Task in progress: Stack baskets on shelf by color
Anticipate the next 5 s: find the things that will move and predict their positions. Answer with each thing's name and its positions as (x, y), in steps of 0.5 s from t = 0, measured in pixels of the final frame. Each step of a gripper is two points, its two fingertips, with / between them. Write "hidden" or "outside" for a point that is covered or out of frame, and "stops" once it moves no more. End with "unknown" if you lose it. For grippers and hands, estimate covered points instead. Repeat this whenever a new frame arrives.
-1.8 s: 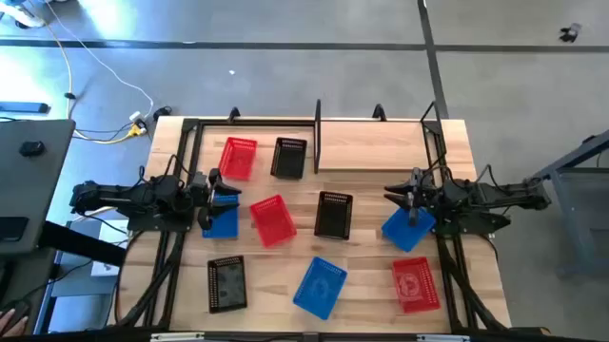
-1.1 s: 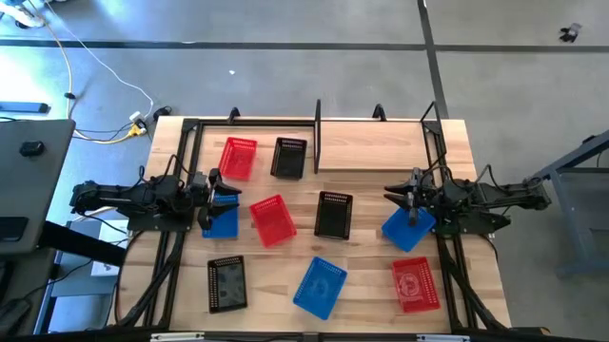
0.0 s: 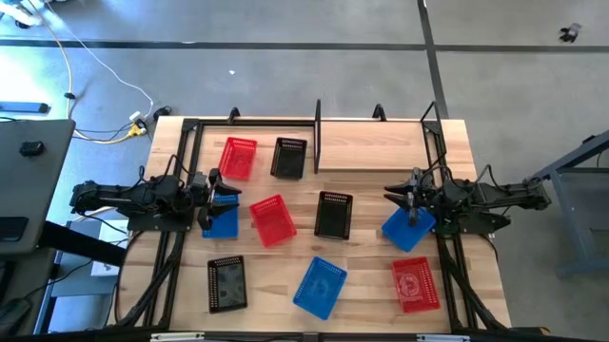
robot's left gripper: (242, 193)/(240, 205) (242, 191)/(240, 202) (238, 180)/(235, 187) (237, 176)/(234, 182) (233, 167)/(231, 175) (255, 186)/(256, 195) (265, 204)/(270, 207) (260, 214)/(269, 216) (251, 225)/(262, 226) (251, 226)/(262, 227) (260, 226)/(261, 226)

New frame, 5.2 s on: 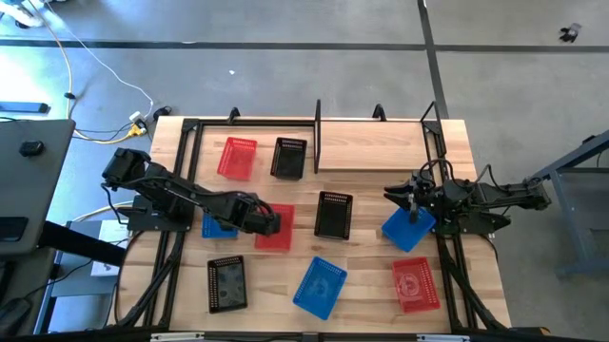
red plastic basket: (274, 227) (284, 221) (290, 202) (291, 181) (290, 174) (290, 172) (291, 172) (292, 172) (295, 172) (299, 172) (305, 179)
robot's left gripper: (260, 225)/(261, 225) (268, 218)/(269, 218) (276, 196)/(276, 196) (276, 173)/(276, 173) (274, 163)/(274, 163) (274, 162)/(274, 162) (276, 162)/(276, 162) (276, 162)/(276, 162) (280, 164)/(280, 164) (280, 168)/(284, 171) (280, 171)/(285, 179)
robot's right gripper: (384, 194)/(384, 190) (384, 198)/(384, 194) (391, 189)/(389, 185) (387, 177)/(386, 173) (351, 182)/(353, 178) (328, 179)/(332, 175) (307, 184)/(314, 179) (305, 177)/(312, 174) (305, 174)/(310, 173) (310, 172)/(310, 172) (318, 174)/(318, 174)

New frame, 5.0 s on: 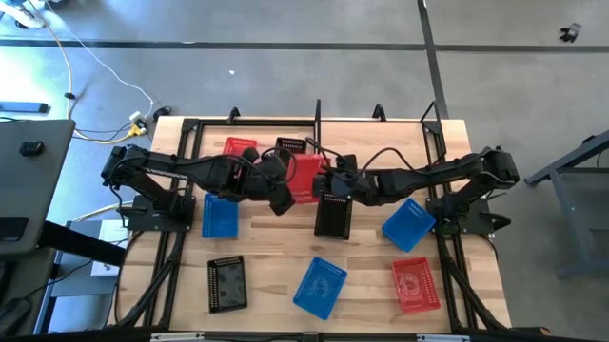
red plastic basket: (305, 179) (322, 178) (340, 147) (343, 140) stops
robot's right gripper: (318, 174)/(318, 174) (335, 170)/(335, 170) (354, 142)/(354, 142) (358, 132)/(358, 132) (350, 142)/(350, 142) (349, 146)/(349, 146) (349, 144)/(349, 144) stops

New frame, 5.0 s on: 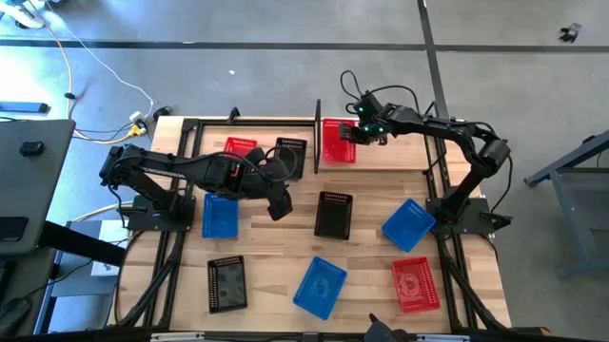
blue plastic basket: (408, 225) (408, 225) (408, 225) (408, 225) (408, 225) (408, 225) (408, 225) (408, 225) (401, 224) (386, 220) (382, 188)
robot's right gripper: (348, 141)/(348, 141) (347, 140)/(351, 140) (358, 136)/(363, 136) (369, 159)/(374, 158) (376, 202)/(381, 199) (390, 230)/(395, 227) (393, 242)/(398, 239) (393, 246)/(398, 243) (393, 250)/(394, 250) (381, 241)/(381, 241) (382, 212)/(382, 212)

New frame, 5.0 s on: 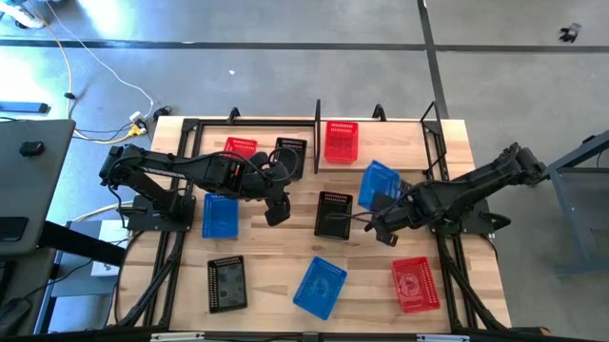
blue plastic basket: (382, 188) (381, 159) (380, 140) (376, 143) (374, 146) (375, 142) stops
robot's left gripper: (285, 184)/(289, 193) (285, 184)/(289, 192) (285, 178)/(289, 186) (284, 171)/(288, 179) (284, 170)/(288, 178) (284, 170)/(288, 178) (284, 170)/(288, 177) (281, 174)/(284, 182) (270, 169)/(273, 178) (263, 188)/(265, 197) (242, 227)/(244, 235)
robot's right gripper: (382, 212)/(382, 212) (388, 181)/(388, 181) (387, 160)/(387, 160) (385, 161)/(385, 161) (384, 162)/(384, 162) (383, 160)/(383, 156) (385, 163)/(385, 158) (376, 177)/(378, 173) (354, 211)/(355, 207) (345, 227)/(346, 222) (345, 226)/(347, 222)

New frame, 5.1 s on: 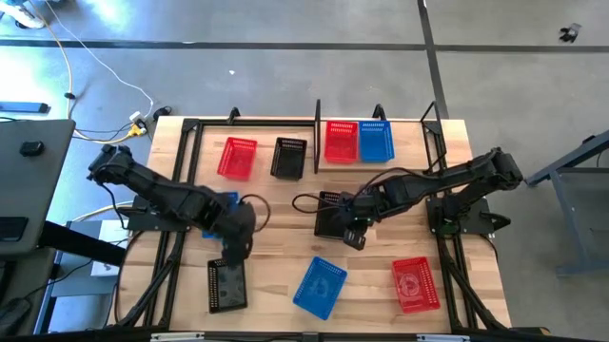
black plastic basket: (227, 284) (227, 284) (227, 284) (229, 284) (231, 284) (236, 281) (254, 262) (273, 227) (287, 199) (293, 188) (296, 188)
robot's left gripper: (239, 231)/(241, 240) (216, 252)/(222, 258) (206, 266)/(213, 270) (205, 272)/(214, 275) (209, 279)/(217, 280) (221, 275)/(221, 275) (242, 253)/(242, 253) (263, 218)/(263, 218) (273, 187)/(273, 187) (279, 180)/(279, 180) (282, 179)/(282, 179)
robot's right gripper: (347, 226)/(348, 221) (349, 229)/(350, 224) (350, 229)/(350, 224) (353, 228)/(354, 223) (353, 228)/(353, 223) (352, 229)/(352, 224) (336, 238)/(334, 233) (317, 239)/(315, 233) (308, 228)/(305, 218) (303, 220)/(301, 210) (303, 215)/(302, 206)

